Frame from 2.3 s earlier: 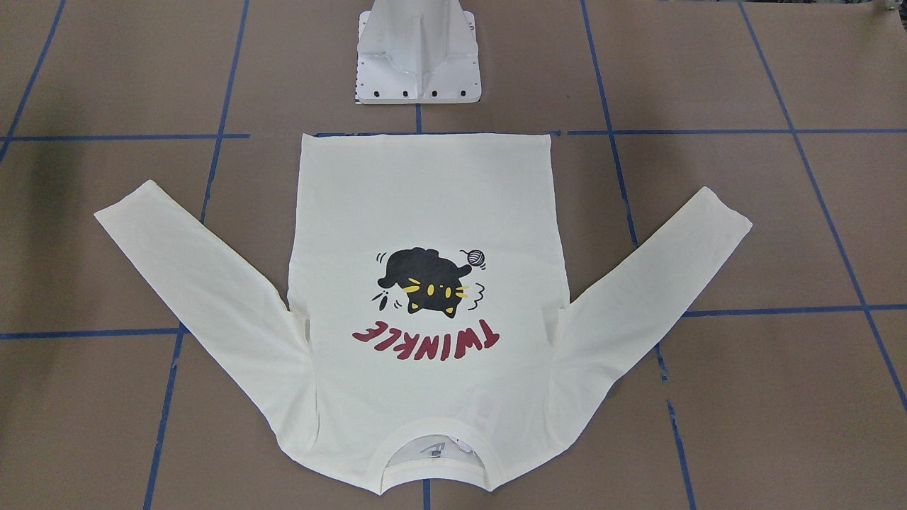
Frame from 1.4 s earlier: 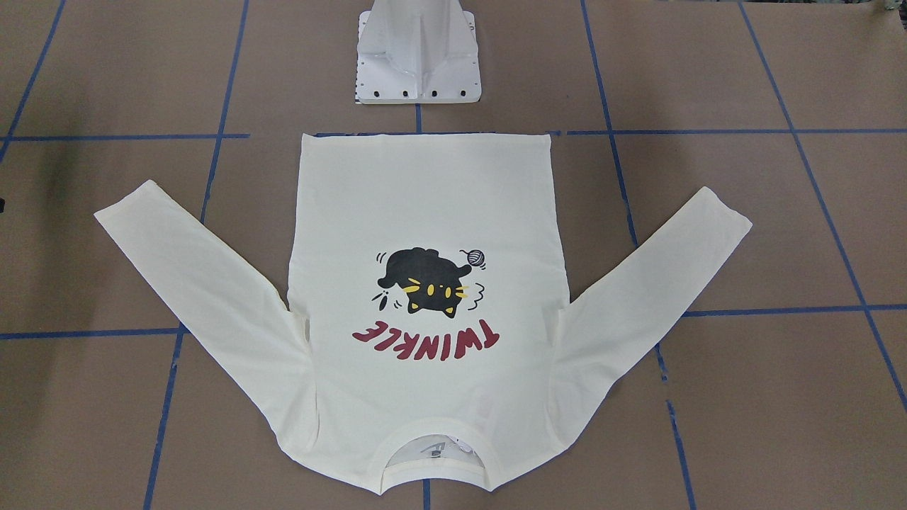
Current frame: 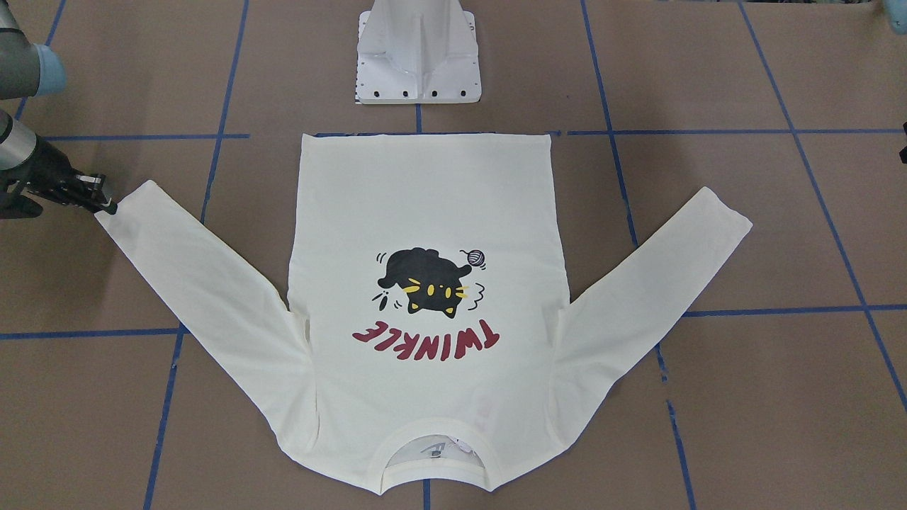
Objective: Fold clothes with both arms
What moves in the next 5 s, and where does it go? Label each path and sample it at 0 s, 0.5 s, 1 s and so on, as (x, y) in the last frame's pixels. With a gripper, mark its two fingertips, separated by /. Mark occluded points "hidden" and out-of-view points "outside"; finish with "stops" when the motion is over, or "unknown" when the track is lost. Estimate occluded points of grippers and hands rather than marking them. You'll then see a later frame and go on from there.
white long-sleeve cat shirt: (427, 315) (427, 315) (435, 314) (443, 313) (452, 312) stops
robot's left gripper: outside/(903, 160) outside/(902, 160) outside/(902, 164) outside/(902, 173) outside/(901, 177) (874, 200)/(820, 188) (806, 212)/(764, 206) (767, 210)/(730, 205) (759, 219)/(725, 213) (756, 224)/(728, 220) (740, 223)/(739, 223)
robot's right gripper: (117, 211)/(102, 212) (108, 212)/(107, 212) (213, 222)/(212, 222) (445, 227)/(444, 227) (560, 244)/(559, 244) (595, 251)/(561, 251) (494, 247)/(443, 242) (380, 242)/(332, 237) (363, 245)/(316, 239) (355, 247)/(309, 241) (350, 244)/(304, 238)

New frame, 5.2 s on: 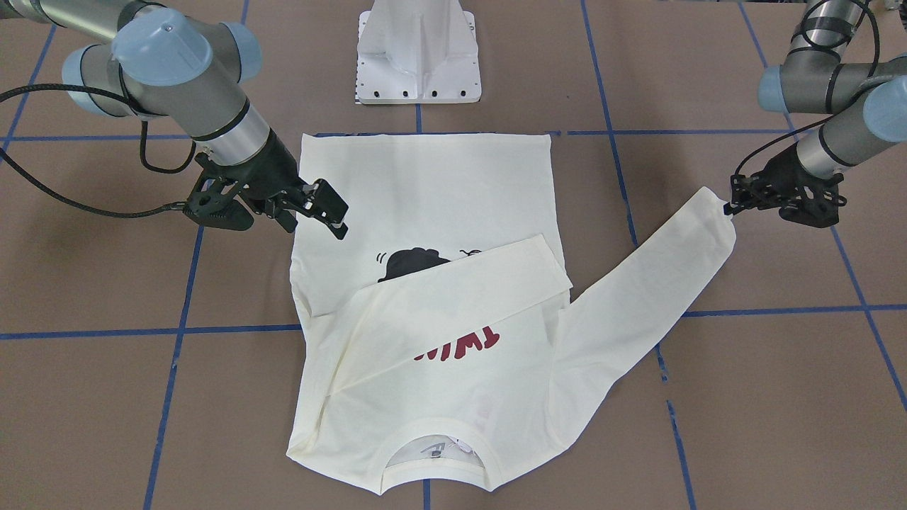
white long-sleeve cat shirt: (453, 312) (444, 313) (435, 314) (432, 313) stops
robot's left gripper: (727, 213)/(726, 213) (650, 202)/(649, 202) (436, 224)/(435, 223) (297, 244)/(296, 244) (364, 243)/(328, 238) (509, 223)/(475, 215) (529, 222)/(496, 216) (530, 223)/(495, 218) (531, 226)/(495, 221) (527, 203)/(497, 204) (540, 144)/(516, 149)
robot's right gripper: (342, 236)/(296, 231) (260, 216)/(212, 216) (177, 213)/(127, 215) (169, 211)/(119, 214) (197, 211)/(148, 213) (312, 177)/(270, 174) (337, 148)/(303, 142) (327, 145)/(300, 138) (311, 145)/(305, 143) (312, 134)/(311, 133) (313, 129)/(312, 129)

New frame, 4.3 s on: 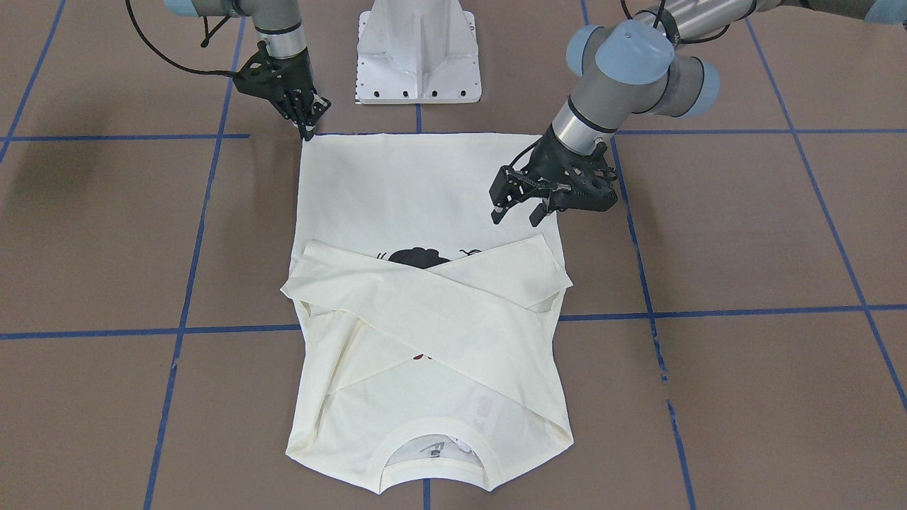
white long-sleeve cat shirt: (427, 312) (427, 312) (427, 312) (427, 312) (427, 312) (427, 312) (427, 311) (426, 308) (420, 286) (413, 263) (413, 291)
robot's left gripper: (530, 223)/(495, 220) (535, 163)/(509, 166) (544, 136)/(521, 142) (548, 136)/(526, 142) (546, 137)/(531, 142) (544, 135)/(535, 138) (540, 136)/(540, 136) (536, 124)/(536, 125) (517, 73)/(517, 73) (514, 102)/(514, 102) (535, 218)/(535, 218)
robot's right gripper: (309, 140)/(308, 140) (313, 129)/(312, 129) (313, 129)/(312, 129) (312, 129)/(311, 129) (312, 129)/(311, 129) (313, 129)/(312, 128) (313, 129)/(312, 129) (312, 123)/(311, 123) (288, 79)/(287, 79) (294, 121)/(293, 121) (275, 261)/(274, 261)

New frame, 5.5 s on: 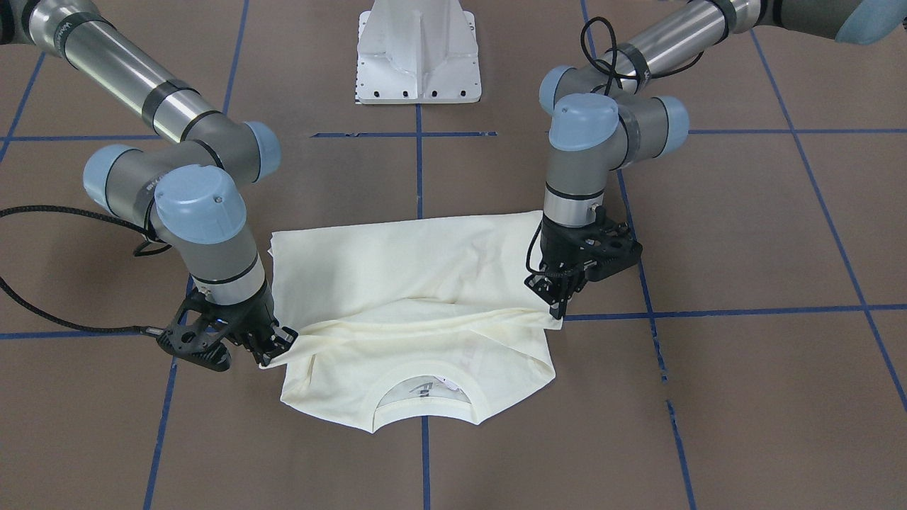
white long-sleeve cat shirt: (412, 315) (418, 319) (423, 323) (423, 324) (421, 324) (421, 324) (404, 299) (370, 245) (343, 204) stops
robot's left gripper: (557, 314)/(557, 314) (572, 348)/(572, 348) (586, 358)/(582, 360) (612, 330)/(586, 337) (620, 312)/(594, 318) (619, 308)/(593, 314) (623, 309)/(597, 315) (621, 308)/(596, 314) (593, 279)/(568, 282) (505, 190)/(480, 193) (477, 168)/(454, 172)
robot's right gripper: (266, 359)/(265, 359) (278, 382)/(276, 382) (288, 385)/(285, 384) (311, 338)/(280, 331) (303, 258)/(274, 248) (299, 256)/(273, 245) (287, 252)/(286, 251) (285, 176)/(284, 176) (302, 59)/(296, 58) (303, 93)/(269, 87) (285, 169)/(250, 158)

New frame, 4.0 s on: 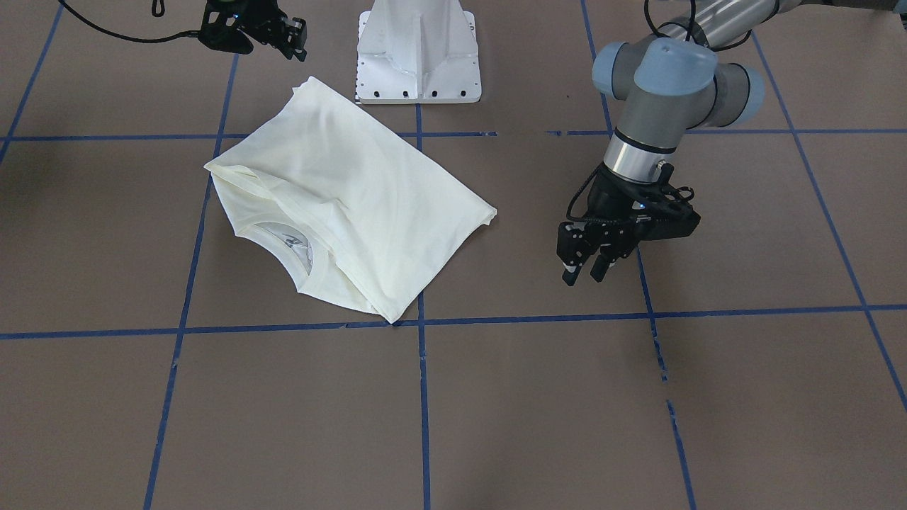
white long-sleeve cat shirt: (343, 204) (343, 204) (343, 204) (352, 209) (369, 220) (387, 231) (424, 289) (437, 309) stops
robot's left gripper: (593, 279)/(568, 282) (504, 189)/(479, 192) (477, 168)/(454, 172) (480, 189)/(458, 194) (485, 211)/(474, 214) (519, 256)/(518, 256) (537, 371)/(535, 372) (541, 360)/(532, 363) (571, 286)/(549, 291) stops
robot's right gripper: (302, 59)/(296, 58) (303, 94)/(269, 87) (285, 169)/(250, 158) (282, 174)/(247, 163) (283, 173)/(248, 162) (283, 174)/(248, 163) (306, 172)/(270, 163) (357, 195)/(319, 187) (381, 223)/(348, 218) (388, 219)/(360, 218) (391, 216)/(355, 218)

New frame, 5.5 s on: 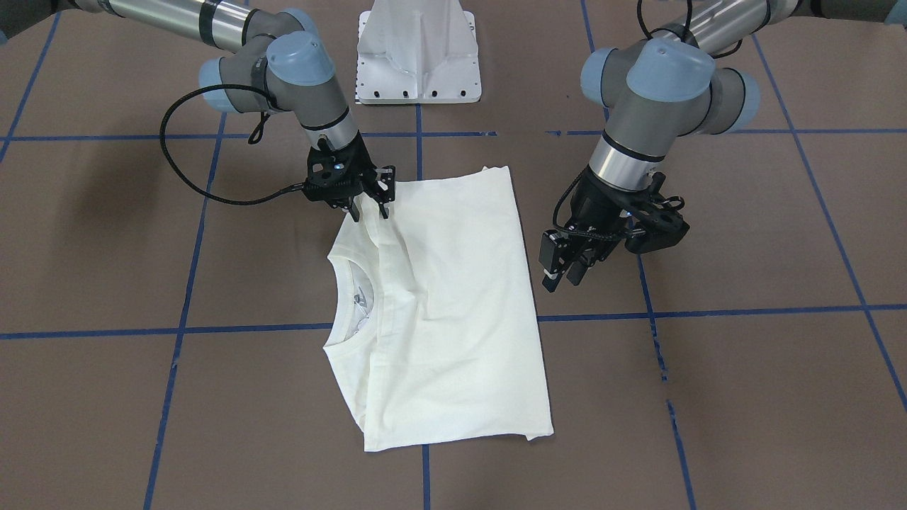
white long-sleeve cat shirt: (439, 309) (439, 309) (432, 308) (431, 307) (431, 307) (431, 307) (425, 298) (412, 279) (402, 265) stops
robot's left gripper: (571, 283)/(548, 289) (570, 281)/(547, 287) (569, 281)/(546, 287) (569, 281)/(546, 286) (568, 281)/(545, 286) (568, 280)/(545, 286) (568, 280)/(544, 286) (538, 246)/(517, 251) (491, 154)/(473, 158) (483, 135)/(465, 140) (485, 137)/(467, 143)
robot's right gripper: (386, 217)/(359, 220) (373, 218)/(371, 219) (357, 215)/(355, 215) (368, 209)/(336, 211) (366, 206)/(328, 203) (361, 201)/(339, 197) (352, 196)/(350, 196) (342, 170)/(340, 170) (342, 140)/(341, 140) stops

